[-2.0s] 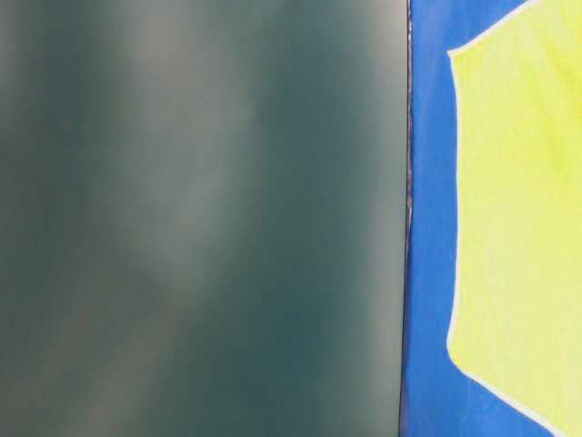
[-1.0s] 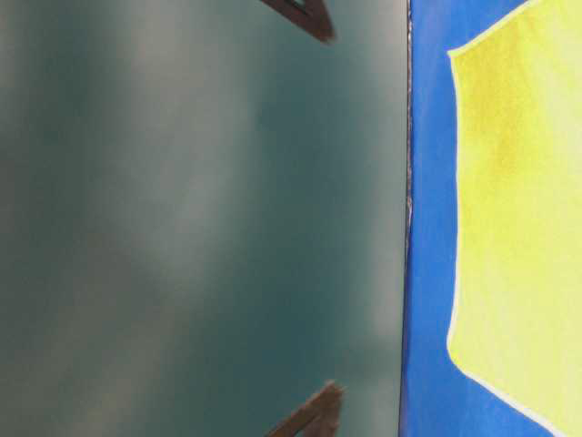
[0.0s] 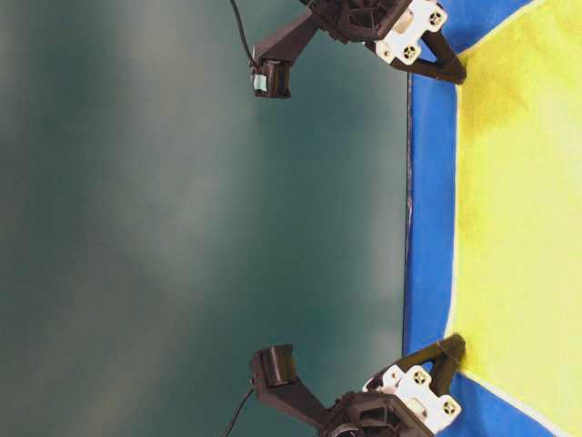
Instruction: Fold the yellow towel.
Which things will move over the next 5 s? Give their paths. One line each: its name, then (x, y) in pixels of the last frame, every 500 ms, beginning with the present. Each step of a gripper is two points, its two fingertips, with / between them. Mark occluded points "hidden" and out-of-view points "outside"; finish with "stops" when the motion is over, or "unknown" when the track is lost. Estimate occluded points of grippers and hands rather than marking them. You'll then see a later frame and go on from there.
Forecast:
yellow towel: (522, 215) (507, 218) (505, 214) (528, 216) (548, 221) (552, 222) (552, 222) (552, 222) (547, 221) (541, 221) (479, 204)
robot's left gripper: (439, 334)/(449, 328) (407, 332)/(411, 330) (415, 338)/(420, 336) (520, 394)/(528, 398) outside (574, 411)/outside (449, 373)/(483, 394) (488, 366)/(530, 376) (513, 384)/(536, 389) (512, 385)/(520, 387) (378, 355)/(382, 356)
robot's right gripper: (457, 82)/(447, 76) (428, 82)/(419, 75) (420, 64)/(411, 59) outside/(484, 2) outside outside (483, 6)/(449, 19) (534, 32)/(495, 26) (547, 28)/(519, 24) (524, 23)/(510, 22) (371, 8)/(365, 7)

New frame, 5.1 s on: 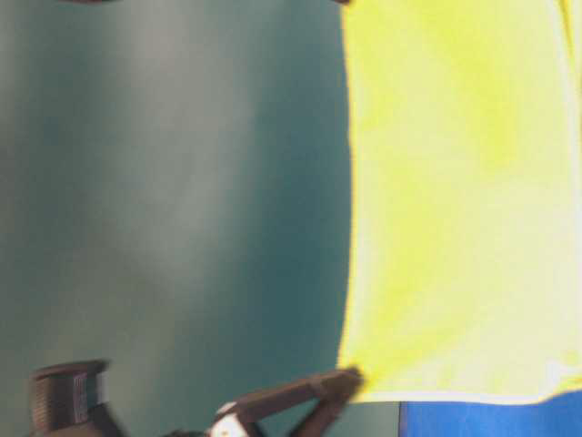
yellow towel: (464, 199) (441, 206) (400, 182) (427, 146) (423, 119) (445, 7) (468, 49) (491, 95) (510, 134) (512, 144) (515, 154)
robot's left gripper: (348, 353)/(352, 355) (312, 359)/(314, 362) (298, 281)/(300, 285) (293, 111)/(298, 111) (301, 62)/(307, 60) outside outside (532, 144)/(545, 144) (535, 151)/(563, 152) (461, 208)/(539, 234) (285, 289)/(303, 318)
robot's right gripper: (340, 4)/(335, 3) (316, 2)/(314, 1) (281, 66)/(280, 57) (267, 171)/(265, 160) (267, 167)/(265, 156) (264, 50)/(261, 42) (334, 116)/(330, 107) (362, 193)/(357, 183) (365, 199)/(352, 171) (346, 183)/(333, 152) (234, 65)/(234, 55)

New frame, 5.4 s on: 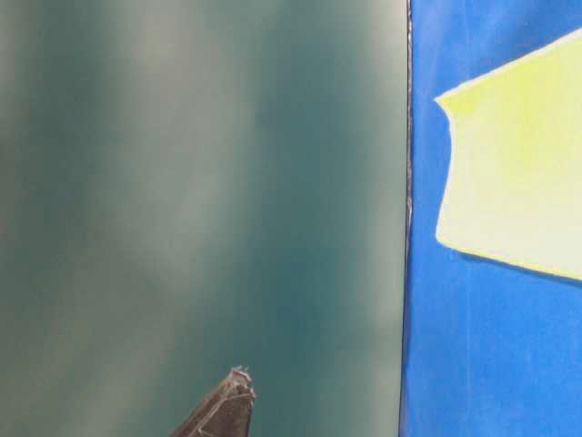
yellow towel: (517, 162) (517, 162) (517, 162) (517, 162) (518, 161) (518, 161) (508, 161) (495, 160) (511, 154) (539, 147) (552, 148)
robot's left gripper: (220, 372)/(218, 395) (229, 362)/(230, 381) (311, 261)/(325, 240) (409, 231)/(433, 201) (432, 239)/(454, 214) (446, 231)/(451, 226) (397, 230)/(401, 225) (385, 224)/(389, 219) (447, 236)/(455, 235) (569, 251)/outside (565, 238)/outside
robot's right gripper: outside outside (333, 67)/(324, 47) (437, 113)/(415, 89) (467, 103)/(448, 84) (462, 98)/(454, 90) (407, 101)/(401, 92) (410, 98)/(403, 90) (449, 60)/(440, 56) (521, 19)/(508, 20) (563, 25)/(546, 26)

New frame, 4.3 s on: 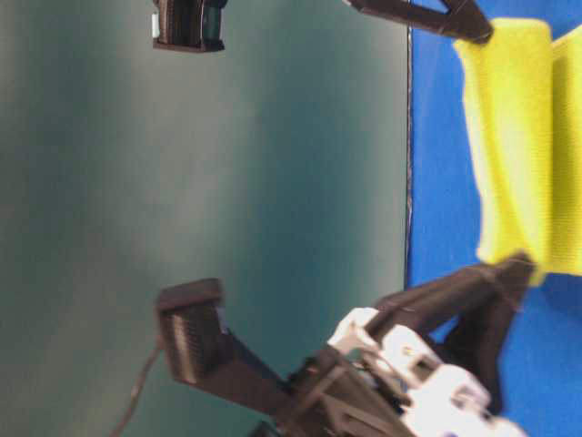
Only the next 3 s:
yellow towel: (529, 147) (553, 147) stops
robot's left gripper: (511, 243)/(524, 245) (580, 243)/outside (560, 232)/outside (420, 273)/(460, 299) outside outside outside
robot's right gripper: (488, 34)/(477, 34) (560, 20)/(544, 21) outside/(540, 34) outside/(431, 16) outside outside outside

